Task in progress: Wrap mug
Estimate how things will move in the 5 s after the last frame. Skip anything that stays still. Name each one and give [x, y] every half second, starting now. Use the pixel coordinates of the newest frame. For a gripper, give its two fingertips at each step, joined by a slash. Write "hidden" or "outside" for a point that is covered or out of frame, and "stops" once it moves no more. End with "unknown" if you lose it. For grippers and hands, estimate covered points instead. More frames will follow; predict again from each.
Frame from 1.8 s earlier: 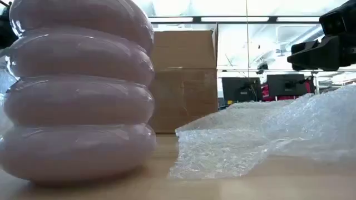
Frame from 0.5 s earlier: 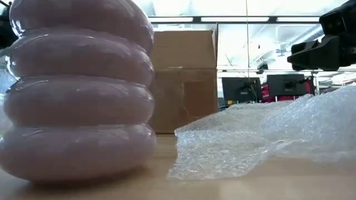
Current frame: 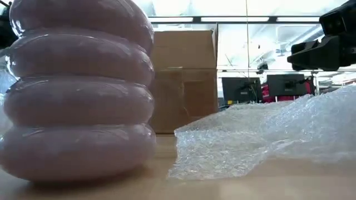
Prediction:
pink ribbed mug: [79, 86] [79, 86] [79, 86] [79, 86] [79, 86] [79, 86] [79, 86] [79, 86] [79, 86] [102, 74] [152, 74]
left gripper: [42, 56]/[47, 47] [42, 56]/[47, 47] [42, 56]/[47, 47] [44, 47]/[50, 39] outside outside outside outside [103, 25]/[106, 31] [110, 23]/[112, 28] [142, 40]/[142, 44]

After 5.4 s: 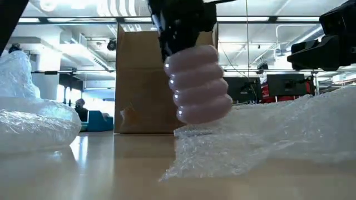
pink ribbed mug: [198, 84] [205, 103] stops
clear bubble wrap sheet: [14, 114] [14, 114] [14, 114] [14, 115] [57, 99] [110, 79] [137, 66] [124, 63] [113, 61] stops
left gripper: [179, 64]/[175, 67] [187, 69]/[192, 61] [64, 47]/[72, 36] [46, 44]/[26, 57] outside outside outside outside outside outside outside
right gripper: [288, 59]/[291, 49] [288, 59]/[291, 49] [288, 59]/[291, 49] [288, 59]/[291, 49] [288, 59]/[291, 49] [288, 59]/[291, 49] [287, 57]/[294, 46] [286, 50]/[300, 38] [283, 38]/[302, 27] [271, 12]/[268, 22] [229, 35]/[221, 42]

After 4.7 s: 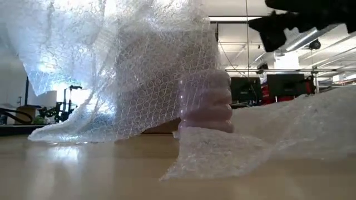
clear bubble wrap sheet: [111, 60] [111, 60] [125, 49] [153, 42] [209, 28] [139, 28] [142, 94] [133, 119] [133, 121] [133, 121] [136, 114]
left gripper: outside outside outside outside outside outside [58, 6]/[53, 3] outside outside [32, 67]/[34, 62] [79, 56]/[82, 53]
right gripper: [266, 2]/[249, 23] [205, 57]/[202, 54] outside outside outside outside [283, 32]/[278, 30] outside outside [201, 94]/[195, 89] [165, 60]/[159, 53]

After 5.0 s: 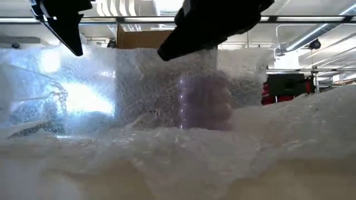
pink ribbed mug: [205, 103] [208, 103] [209, 103] [209, 104] [209, 104] [209, 104] [209, 104] [209, 104] [207, 103] [190, 84] [137, 26]
clear bubble wrap sheet: [136, 114] [142, 114] [149, 106] [154, 111] [156, 123] [156, 127] [156, 131] [156, 135] [155, 139] [153, 142] [153, 146]
left gripper: [79, 56]/[82, 53] [43, 47]/[48, 44] [18, 32]/[24, 31] outside [6, 62]/[0, 58] outside outside outside outside [3, 54]/[0, 54] [4, 50]/[0, 51]
right gripper: [165, 60]/[159, 53] [233, 140]/[219, 140] [314, 130]/[301, 130] [312, 135]/[303, 131] [351, 149]/[352, 146] [334, 113]/[331, 111] [317, 77]/[310, 76] [228, 39]/[224, 38] [217, 79]/[210, 79] [211, 86]/[207, 83] outside

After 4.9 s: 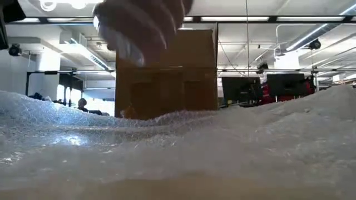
pink ribbed mug: [145, 18] [105, 60] [71, 95] [63, 97] stops
clear bubble wrap sheet: [153, 146] [153, 146] [153, 147] [154, 146] [156, 142] [156, 142] [156, 142] [127, 120] [79, 85] [63, 79] [59, 87]
right gripper: outside outside [126, 44]/[123, 50] [281, 49]/[254, 63] [305, 136]/[282, 134] [302, 135]/[283, 133] [299, 134]/[283, 132] [228, 91]/[217, 88] [111, 19]/[107, 17] outside [96, 34]/[102, 29]

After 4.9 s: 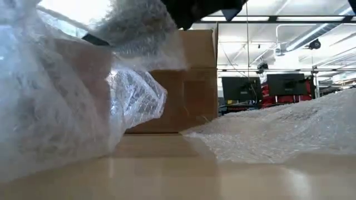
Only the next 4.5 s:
clear bubble wrap sheet: [61, 86] [51, 88] [49, 90] [49, 91] [50, 93] [49, 91] stops
left gripper: outside [49, 40]/[40, 42] [56, 41]/[47, 43] [62, 37]/[52, 40] outside [47, 38]/[38, 37] [54, 38]/[45, 37] [61, 37]/[52, 37] outside outside
right gripper: [83, 38]/[92, 32] [145, 20]/[145, 15] [155, 49]/[152, 44] [87, 35]/[89, 39] [82, 34]/[86, 38] [88, 37]/[92, 41] [91, 33]/[95, 38] [95, 33]/[99, 39] [95, 39]/[100, 36] [94, 39]/[99, 31]

